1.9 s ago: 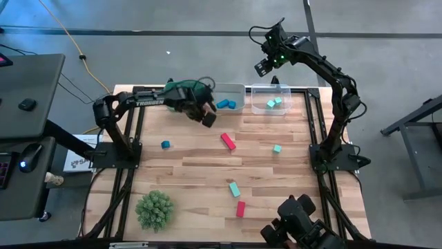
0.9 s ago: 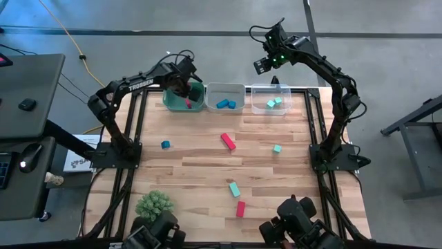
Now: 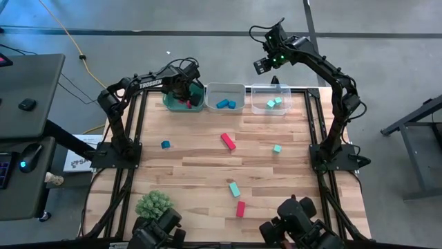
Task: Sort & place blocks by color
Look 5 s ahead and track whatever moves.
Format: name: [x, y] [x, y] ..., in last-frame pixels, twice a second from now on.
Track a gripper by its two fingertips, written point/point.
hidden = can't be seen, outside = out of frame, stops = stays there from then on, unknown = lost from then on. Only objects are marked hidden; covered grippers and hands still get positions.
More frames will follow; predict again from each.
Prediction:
robot's right gripper: [263, 67]/[269, 64] [260, 77]/[265, 74] [256, 98]/[261, 94] [258, 115]/[262, 109] [268, 137]/[271, 131] [274, 146]/[277, 140] [282, 147]/[285, 142] [275, 147]/[280, 139] [275, 152]/[279, 144] [275, 153]/[278, 145] [276, 151]/[278, 147]

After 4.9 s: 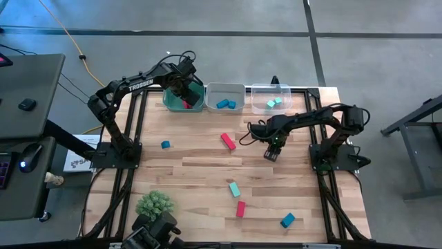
robot's left gripper: [185, 95]/[187, 97] [185, 95]/[187, 97] [185, 95]/[187, 97] [185, 95]/[187, 97] [188, 92]/[191, 94] [189, 90]/[192, 92] [189, 90]/[192, 92] [189, 91]/[192, 92] [189, 90]/[192, 92] [189, 91]/[194, 94] [199, 99]/[202, 104]
robot's right gripper: [276, 151]/[278, 147] [263, 146]/[265, 143] [249, 113]/[252, 109] [259, 83]/[262, 80] [271, 89]/[274, 87] [275, 97]/[278, 95] [277, 98]/[280, 96] [276, 99]/[280, 96] [277, 98]/[282, 93] [274, 89]/[280, 85] [270, 72]/[277, 68]

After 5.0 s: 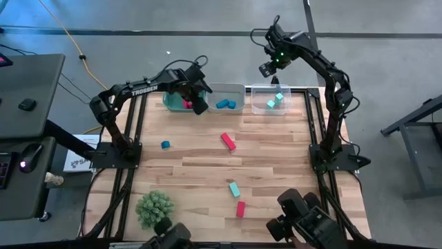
long red block: [228, 141] [228, 141] [228, 141] [228, 141] [228, 141] [228, 141] [228, 141] [228, 141] [229, 139] [228, 124] [217, 98]
robot's left gripper: [199, 99]/[202, 104] [216, 106]/[216, 113] [229, 101]/[229, 109] [234, 116]/[232, 123] [232, 134]/[227, 140] [228, 138]/[224, 143] [228, 139]/[223, 144] [225, 142]/[224, 144] [224, 143]/[224, 143] [225, 128]/[225, 128] [215, 100]/[215, 100]
robot's right gripper: [270, 72]/[277, 68] [265, 71]/[272, 68] [260, 77]/[267, 73] [254, 81]/[261, 78] [251, 85]/[258, 81] [250, 86]/[257, 82] [250, 86]/[257, 82] [250, 86]/[257, 82] [250, 86]/[257, 82] [252, 85]/[258, 80] [256, 81]/[262, 75]

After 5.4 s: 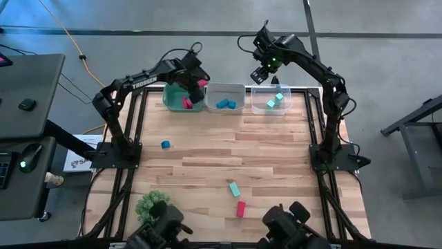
short red block: [185, 103] [185, 103] [185, 103] [185, 103] [185, 103] [178, 103] stops
long red block: [200, 84] [195, 85] [193, 91] [190, 98] [190, 100] [192, 100] [194, 102] stops
robot's left gripper: [198, 89]/[198, 89] [193, 91]/[193, 91] [193, 96]/[193, 96] [194, 97]/[194, 97] [195, 99]/[195, 99] [196, 100]/[197, 100] [195, 100]/[198, 101] [196, 99]/[200, 100] [195, 92]/[199, 94] [194, 89]/[197, 92] [196, 93]/[199, 96]
robot's right gripper: [261, 76]/[267, 71] [261, 70]/[267, 65] [259, 71]/[265, 66] [259, 71]/[265, 66] [259, 71]/[265, 66] [259, 71]/[265, 66] [259, 71]/[265, 66] [258, 78]/[264, 73] [255, 100]/[260, 95] [246, 121]/[251, 115] [244, 144]/[249, 137]

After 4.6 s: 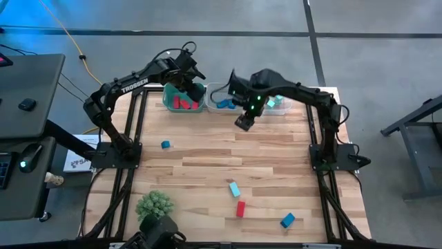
robot's left gripper: [193, 90]/[197, 93] [196, 94]/[199, 97] [198, 95]/[200, 99] [198, 95]/[201, 98] [199, 97]/[202, 100] [202, 101]/[205, 105] stops
robot's right gripper: [246, 126]/[250, 120] [244, 148]/[249, 140] [259, 174]/[263, 163] [288, 197]/[285, 184] [293, 220]/[288, 208] [292, 226]/[286, 214] [293, 227]/[287, 216] [291, 226]/[287, 216] [289, 222]/[287, 215] [282, 221]/[282, 217] [273, 213]/[273, 208]

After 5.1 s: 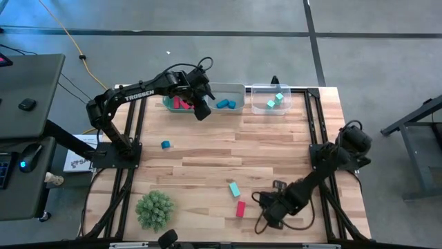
blue rectangular block: hidden hidden [240, 150] [235, 119] [231, 87] [230, 75] [228, 86] [227, 96] [227, 101] stops
robot's left gripper: [203, 103]/[206, 107] [203, 103]/[206, 107] [203, 103]/[205, 107] [203, 102]/[205, 106] [200, 98]/[203, 101] [198, 95]/[201, 98] [198, 95]/[201, 98] [197, 95]/[201, 98] [197, 95]/[201, 98] [196, 95]/[201, 99] [196, 98]/[201, 104]
robot's right gripper: [270, 210]/[270, 205] [257, 185]/[258, 181] [241, 157]/[244, 154] [232, 125]/[234, 122] [229, 92]/[232, 89] [229, 75]/[232, 71] [228, 91]/[230, 87] [227, 100]/[229, 97] [228, 104]/[230, 101] [227, 105]/[231, 100] [230, 95]/[234, 89]

